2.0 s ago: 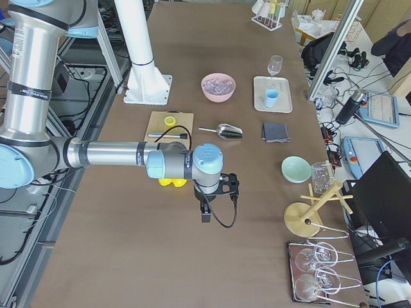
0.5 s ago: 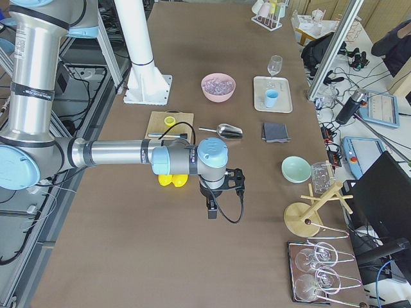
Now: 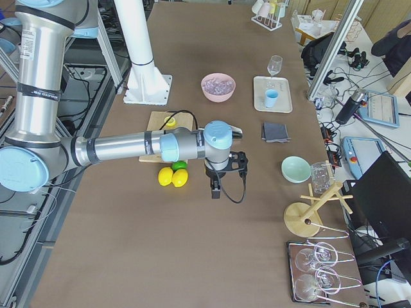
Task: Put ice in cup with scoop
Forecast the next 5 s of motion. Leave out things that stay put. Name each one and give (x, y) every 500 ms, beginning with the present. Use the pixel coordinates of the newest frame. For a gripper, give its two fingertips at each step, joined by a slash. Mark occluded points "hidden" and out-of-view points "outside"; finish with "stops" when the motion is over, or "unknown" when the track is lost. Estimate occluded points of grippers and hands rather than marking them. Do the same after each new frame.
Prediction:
robot's left gripper: (233, 1)/(230, 5) (236, 10)/(229, 13) (238, 20)/(229, 22) (238, 35)/(226, 36) (232, 47)/(220, 46) (226, 60)/(213, 60) (222, 65)/(209, 66) (218, 72)/(205, 71) stops
robot's right gripper: (214, 176)/(215, 196) (221, 141)/(221, 158) (217, 120)/(216, 135) (208, 120)/(207, 133) (205, 124)/(204, 136) (204, 125)/(203, 137) (205, 125)/(204, 136) (206, 126)/(205, 136) (205, 126)/(204, 136) (205, 126)/(204, 136) (204, 129)/(204, 132)

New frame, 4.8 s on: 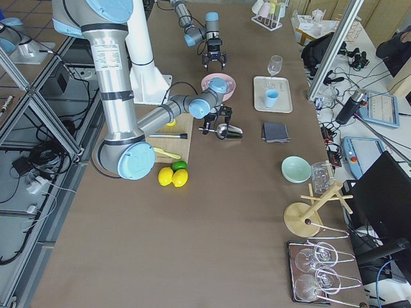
metal scoop: (225, 131) (224, 129) (226, 124) (228, 117) (230, 110) (228, 106) (226, 103) (220, 95) (211, 85) stops
robot's right gripper: (205, 128)/(204, 134) (204, 128)/(203, 131) (204, 120)/(204, 123) (213, 123)/(214, 125) (212, 120)/(215, 122) (209, 121)/(213, 123) (212, 116)/(215, 118) (205, 97)/(209, 98) (198, 85)/(201, 86) (200, 80)/(203, 81) (198, 81)/(201, 82)

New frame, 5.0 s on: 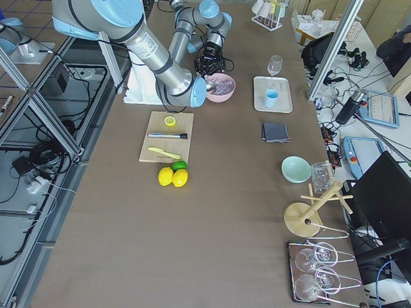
metal scoop: (209, 85) (210, 85) (211, 86) (212, 87) (214, 88) (215, 89) stops
robot's right gripper: (197, 81)/(201, 82) (198, 79)/(201, 81) (200, 80)/(203, 81) (202, 83)/(206, 84) (205, 86)/(208, 87) (206, 91)/(209, 92) (205, 94)/(208, 95) (205, 99)/(209, 99) stops

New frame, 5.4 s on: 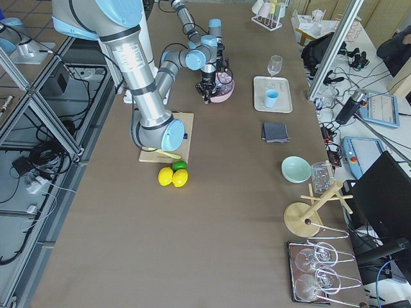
metal scoop: (215, 90) (214, 90) (213, 89) (216, 86) (220, 83) (224, 80) (232, 85) (240, 89) (248, 90) (256, 88) (258, 84)
scoopful of clear ice cubes: (220, 87) (219, 86) (218, 85) (221, 83) (224, 80) (227, 77) (236, 82) (245, 88) (253, 89) (261, 87) (262, 84)
robot's right gripper: (205, 102)/(209, 102) (205, 100)/(208, 101) (203, 97)/(206, 98) (202, 96)/(205, 97) (204, 94)/(208, 95) (209, 93)/(212, 95) (220, 96)/(222, 98) (222, 95)/(223, 98) (223, 94)/(224, 97) (231, 93)/(232, 95) (237, 89)/(237, 92)

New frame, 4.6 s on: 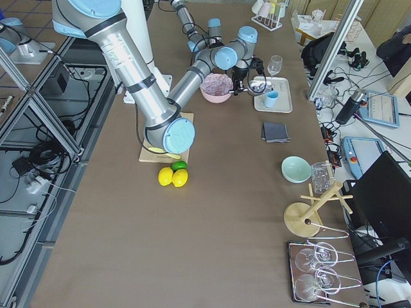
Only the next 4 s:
metal scoop: (258, 87) (257, 82) stops
scoopful of clear ice cubes: (263, 87) (262, 82) (261, 79) (262, 80) (263, 82) (267, 86) (271, 91) (271, 93) (272, 94)
robot's left gripper: (225, 75)/(212, 76) (225, 75)/(212, 76) (225, 75)/(212, 76) (226, 75)/(213, 76) (226, 75)/(213, 76) (226, 74)/(213, 76) (225, 65)/(212, 67) (226, 56)/(213, 58) (226, 45)/(213, 47)
robot's right gripper: (234, 92)/(235, 95) (236, 87)/(237, 89) (237, 75)/(237, 77) stops

